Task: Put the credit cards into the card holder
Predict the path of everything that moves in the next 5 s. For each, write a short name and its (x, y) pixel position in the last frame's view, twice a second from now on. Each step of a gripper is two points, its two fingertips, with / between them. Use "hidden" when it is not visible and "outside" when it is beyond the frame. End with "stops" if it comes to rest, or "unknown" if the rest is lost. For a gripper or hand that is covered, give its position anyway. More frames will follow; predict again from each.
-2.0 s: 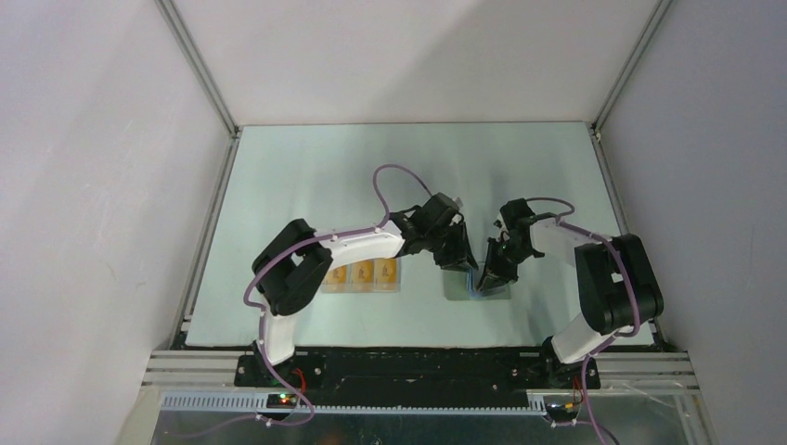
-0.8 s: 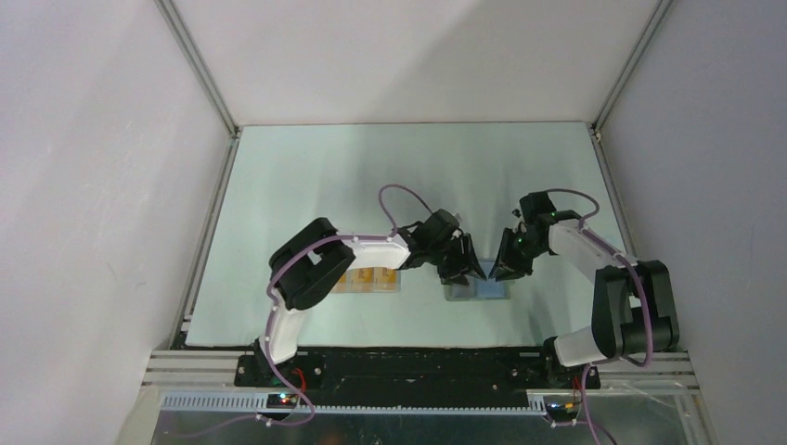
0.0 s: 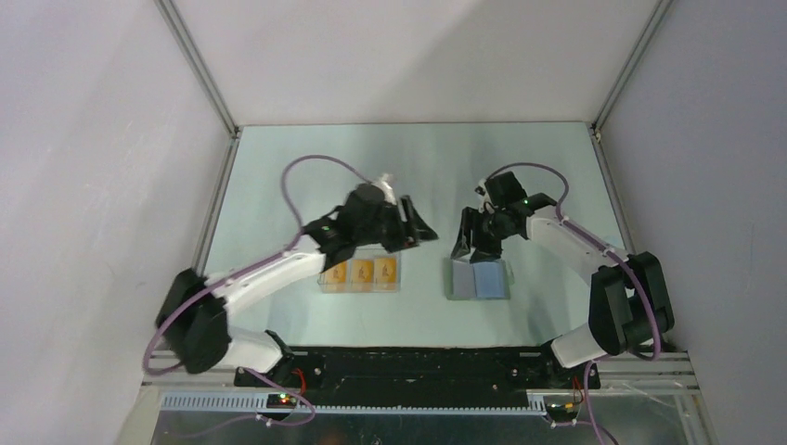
robot's left gripper: (419, 242)/(435, 235) (362, 269)/(373, 264) (368, 276)/(373, 274) (379, 276)/(380, 276) (379, 276)/(384, 274) (378, 277)/(383, 276) (378, 277)/(384, 276) (380, 276)/(384, 275) (382, 275)/(382, 275) (383, 274)/(388, 272) (386, 276)/(392, 274)
robot's right gripper: (453, 256)/(469, 261) (398, 266)/(413, 268) (397, 273)/(400, 274) stops

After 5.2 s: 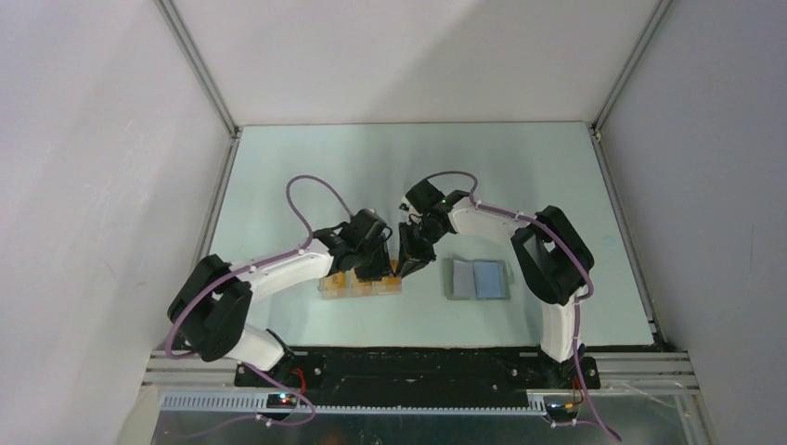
robot's left gripper: (382, 277)/(393, 274) (364, 281)/(380, 276) (362, 282)/(376, 277) (359, 272)/(370, 266) (361, 278)/(371, 272) (364, 278)/(373, 273) (373, 270)/(380, 265) (379, 269)/(385, 265) (380, 273)/(383, 271) (381, 273)/(383, 272) (386, 277)/(386, 276)
robot's right gripper: (398, 275)/(400, 276) (398, 276)/(399, 276) (397, 275)/(400, 276) (394, 253)/(397, 252) (389, 270)/(389, 270) (396, 273)/(396, 273) stops

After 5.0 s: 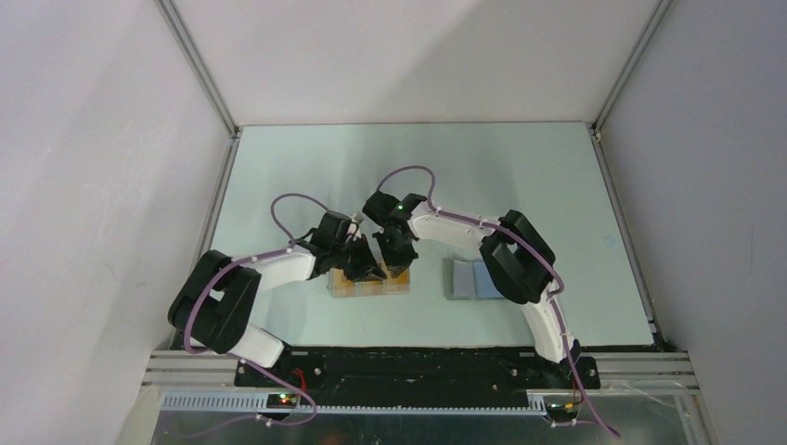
orange credit card: (397, 272) (399, 271) (402, 269) (401, 262) (398, 241) (400, 229) (400, 231) (410, 231) (442, 233) (482, 255) (481, 272)
robot's left gripper: (386, 277)/(386, 277) (390, 274)/(390, 274) (398, 271)/(398, 271) (404, 274)/(404, 274) (388, 245)/(388, 245) (398, 233)/(398, 233) (397, 236)/(397, 236) (396, 235)/(396, 235) (395, 235)/(403, 233) (442, 257)/(450, 254) (458, 281)/(460, 280)
robot's right gripper: (395, 276)/(395, 276) (398, 272)/(398, 272) (403, 245)/(407, 244) (418, 244)/(423, 244) (420, 234)/(437, 237) (410, 233)/(412, 235) (409, 225)/(411, 228) (406, 228)/(407, 230) (414, 229)/(414, 229) (486, 259)/(486, 259) (483, 275)/(483, 275)

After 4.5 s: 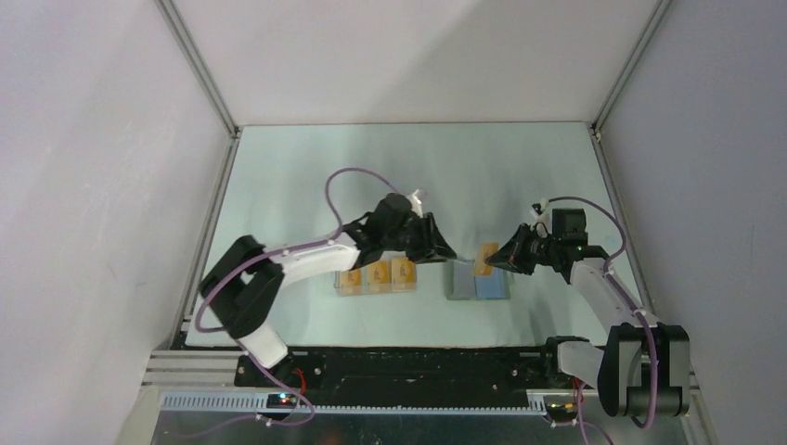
orange credit card: (486, 258) (481, 273) (480, 275) (480, 271) (476, 276) (477, 275) (479, 271) (480, 270) (486, 266) (481, 268) (473, 275)
robot's left gripper: (447, 258)/(455, 255) (456, 282)/(458, 282) (449, 284)/(449, 284) stops
robot's right gripper: (487, 261)/(487, 261) (482, 276)/(482, 276) (485, 274)/(485, 274) (483, 270)/(483, 270) (477, 276)/(477, 276) (483, 275)/(483, 275) (485, 271)/(485, 271) (481, 271)/(481, 271) (491, 267)/(491, 267) (482, 269)/(482, 269) (480, 275)/(480, 275)

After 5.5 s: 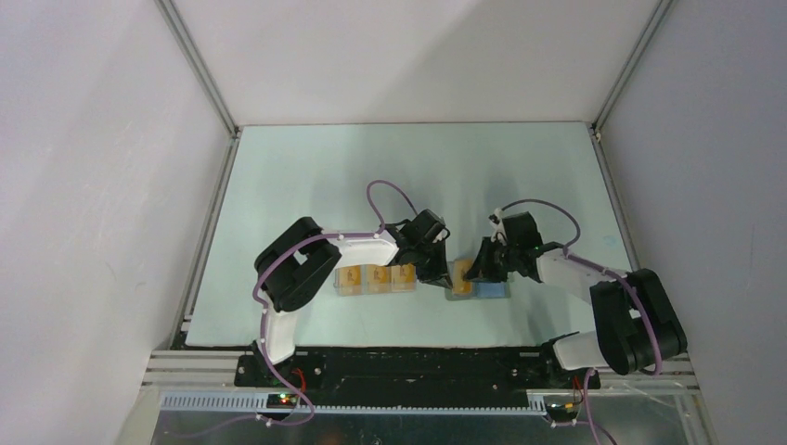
orange credit card: (462, 277) (472, 269) (502, 258) (506, 266) (509, 267) (500, 267) (485, 269) (471, 270) (471, 263) (475, 268) (473, 271)
robot's left gripper: (451, 286)/(451, 286) (448, 285)/(452, 284) (451, 270)/(466, 268) (462, 278)/(474, 277) (461, 282)/(462, 282) (461, 282)/(462, 282) (447, 280)/(459, 278) (433, 265)/(445, 263) (447, 280)/(450, 280) stops
robot's right gripper: (466, 278)/(466, 278) (474, 269)/(474, 269) (504, 260)/(504, 260) (508, 270)/(508, 270) (511, 268)/(511, 268) (497, 267)/(497, 267) (485, 262)/(485, 262) (465, 272)/(465, 272) (475, 261)/(475, 261) (477, 270)/(477, 270) (475, 271)/(475, 271)

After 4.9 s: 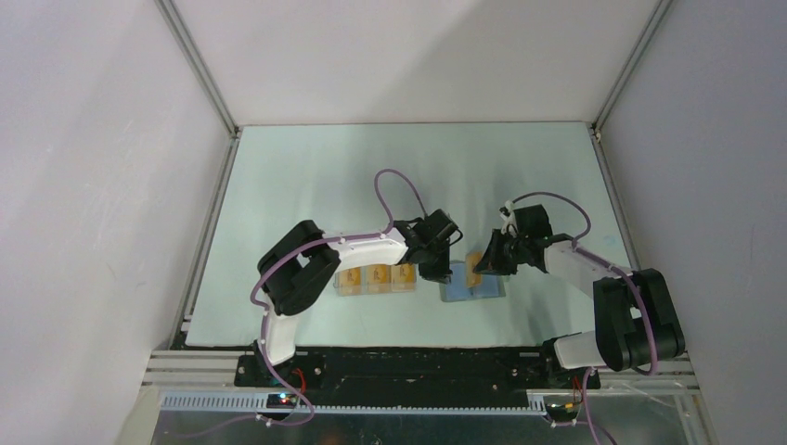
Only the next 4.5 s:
orange credit card: (473, 270) (472, 273) (471, 276) (469, 274) (469, 278) (469, 280) (462, 282) (461, 282) (457, 282) (450, 283)
robot's left gripper: (448, 281)/(449, 281) (445, 280)/(447, 280) (445, 280)/(446, 280) (442, 281)/(442, 281) (438, 284)/(438, 284) (438, 285)/(438, 285) (438, 285)/(438, 285) (438, 285)/(438, 285) (438, 285)/(438, 285) (432, 277)/(442, 276)
robot's right gripper: (475, 270)/(475, 270) (473, 272)/(473, 272) (472, 276)/(472, 276) (470, 273)/(470, 273) (466, 279)/(466, 279) (472, 282)/(472, 282) (463, 282)/(463, 282) (455, 281)/(467, 285) (448, 284)/(460, 287) (442, 283)/(461, 285)

